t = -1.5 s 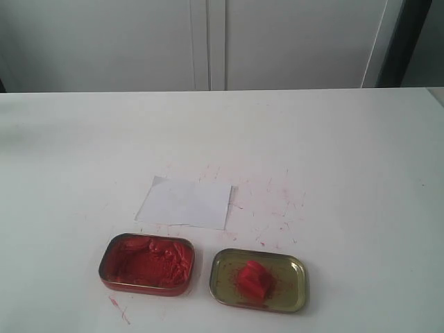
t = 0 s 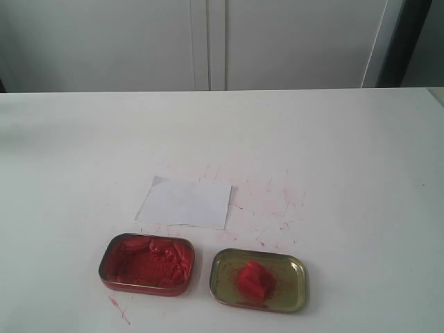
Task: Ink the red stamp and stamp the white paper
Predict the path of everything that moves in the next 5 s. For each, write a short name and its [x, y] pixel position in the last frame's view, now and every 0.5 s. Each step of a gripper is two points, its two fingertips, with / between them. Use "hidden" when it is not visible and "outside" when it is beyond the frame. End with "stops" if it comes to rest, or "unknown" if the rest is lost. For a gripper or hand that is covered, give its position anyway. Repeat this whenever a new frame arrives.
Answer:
robot's right gripper: outside outside outside outside outside [405, 218]/[405, 218] [344, 221]/[344, 221] [296, 236]/[296, 236] [264, 243]/[264, 243] [245, 261]/[256, 247] [246, 274]/[263, 251]

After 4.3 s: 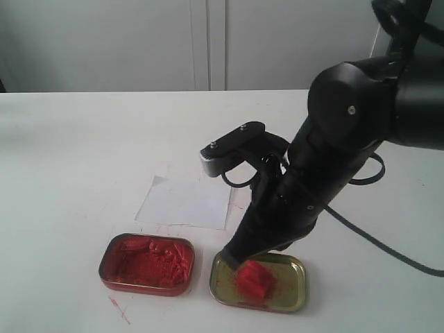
red stamp: [255, 280] [255, 280] [255, 280] [255, 280] [257, 282] [258, 270] [257, 255] [238, 232] [195, 222] [155, 242] [149, 255]
robot's right gripper: [255, 250]/[255, 249] [246, 269]/[263, 246] [246, 267]/[264, 246] [250, 276]/[268, 255] [256, 284]/[266, 273] [257, 277]/[264, 270] [256, 263]/[263, 255] [239, 234]/[247, 228] [190, 225]/[198, 218] [147, 250]/[155, 242] [149, 272]/[157, 263]

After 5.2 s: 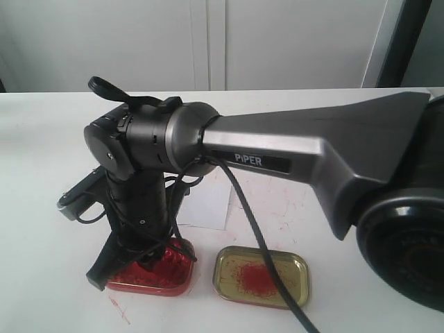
red stamp: [149, 259] [151, 262] [153, 264] [153, 264] [153, 264] [153, 264] [149, 266] [143, 270] [138, 273] [136, 270] [135, 267]
red ink paste tin: [147, 264] [147, 264] [147, 264] [147, 264] [147, 264] [147, 264] [144, 268] [138, 274] [134, 278] [132, 275] [132, 272]
robot's right gripper: [148, 266]/[155, 257] [154, 271]/[161, 262] [160, 280]/[166, 271] [157, 281]/[164, 272] [156, 280]/[163, 272] [151, 274]/[158, 266] [141, 277]/[148, 268] [135, 280]/[143, 271] [133, 281]/[141, 273] [131, 277]/[138, 270] [132, 267]/[140, 260]

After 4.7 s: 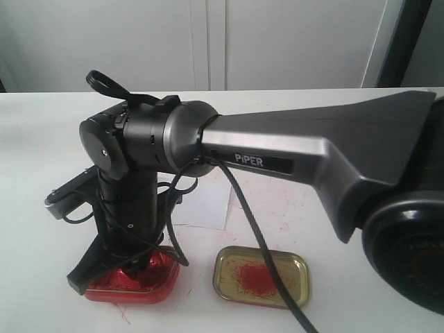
red stamp: [135, 269] [136, 264] [136, 268] [139, 270] [141, 272] [133, 256] [134, 240] [151, 225] [164, 204] [175, 173] [184, 150]
robot's right gripper: [130, 275]/[137, 268] [128, 266]/[136, 260] [131, 277]/[139, 271] [135, 272]/[143, 267] [134, 274]/[142, 270] [126, 256]/[134, 252] [130, 241]/[138, 236] [145, 226]/[153, 222] [162, 203]/[169, 201] [172, 173]/[179, 170] [185, 148]/[192, 144]

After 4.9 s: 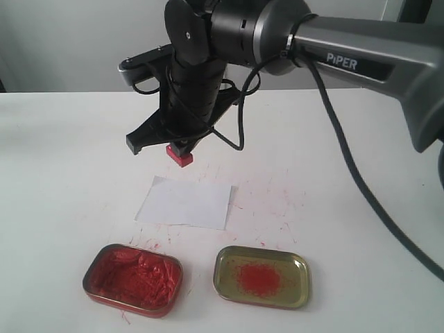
red stamp: [180, 152] [195, 145] [203, 153] [205, 172] [197, 180] [191, 183] [189, 183] [185, 182] [183, 184] [184, 189] [184, 193]
robot's right gripper: [180, 152]/[186, 149] [195, 146]/[202, 143] [202, 154]/[208, 151] [205, 173]/[211, 169] [192, 186]/[198, 183] [189, 184]/[195, 181] [187, 183]/[192, 179] [184, 183]/[190, 179] [182, 191]/[188, 186] [188, 208]/[194, 204] [188, 214]/[194, 210]

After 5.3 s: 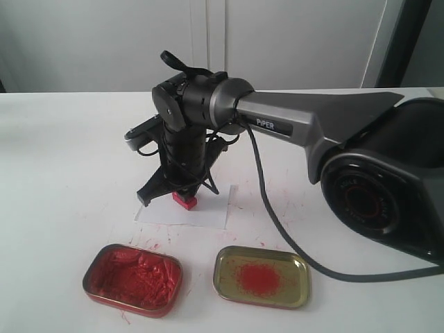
red stamp: [185, 196] [184, 200] [181, 205] [179, 204] [183, 202] [185, 203] [185, 205] [182, 190] [179, 170] [180, 164] [184, 167]
white paper: [185, 203] [184, 207] [182, 213] [179, 213] [181, 211] [182, 213] [183, 217] stops
robot's right gripper: [187, 213]/[193, 209] [183, 204]/[188, 201] [180, 207]/[186, 203] [176, 206]/[182, 204] [180, 204]/[187, 203] [183, 207]/[189, 206] [182, 208]/[189, 208] [181, 194]/[188, 194] [177, 169]/[184, 169] [178, 163]/[185, 163] [187, 172]/[194, 171]

